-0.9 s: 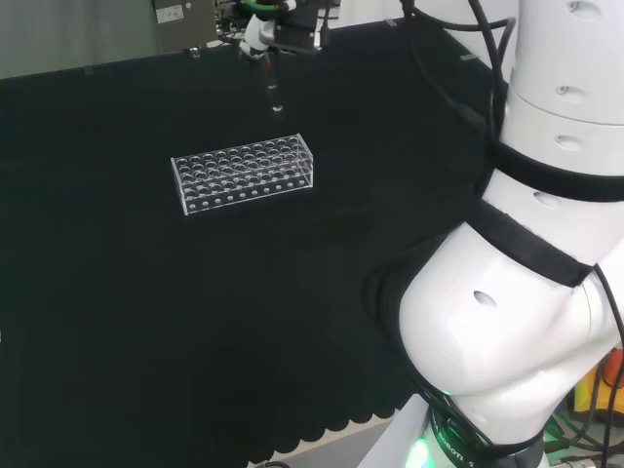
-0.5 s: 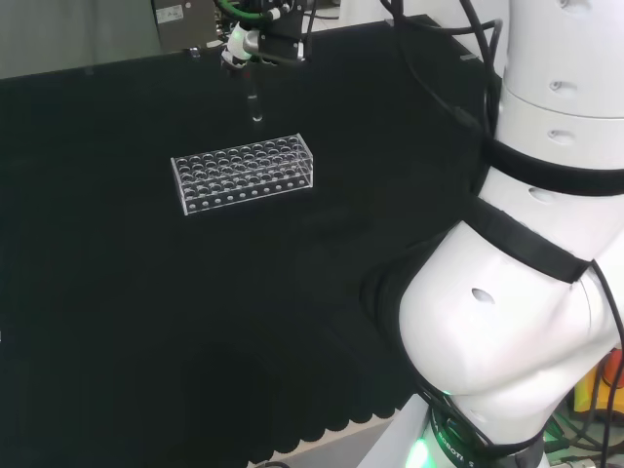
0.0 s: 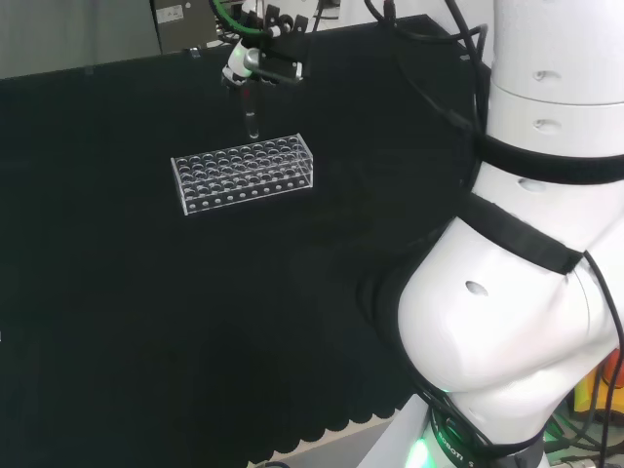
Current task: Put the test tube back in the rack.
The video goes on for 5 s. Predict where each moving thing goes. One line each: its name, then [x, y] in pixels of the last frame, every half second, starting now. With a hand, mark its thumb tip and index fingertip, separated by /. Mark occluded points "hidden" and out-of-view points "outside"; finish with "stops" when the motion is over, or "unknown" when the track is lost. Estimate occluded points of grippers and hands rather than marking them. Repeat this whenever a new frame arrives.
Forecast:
clear test tube: [250, 109] [252, 126] [250, 134] [250, 137] [250, 141] [251, 149] [252, 157] [253, 166] [252, 172] [248, 171] [247, 169]
five-fingered robot hand: [239, 90]/[252, 86] [242, 105]/[254, 101] [240, 113]/[253, 109] [240, 117]/[253, 113] [241, 121]/[253, 117] [242, 129]/[255, 125] [243, 137]/[257, 133] [243, 147]/[257, 143] [242, 155]/[256, 150] [242, 153]/[255, 149] [239, 141]/[254, 136]

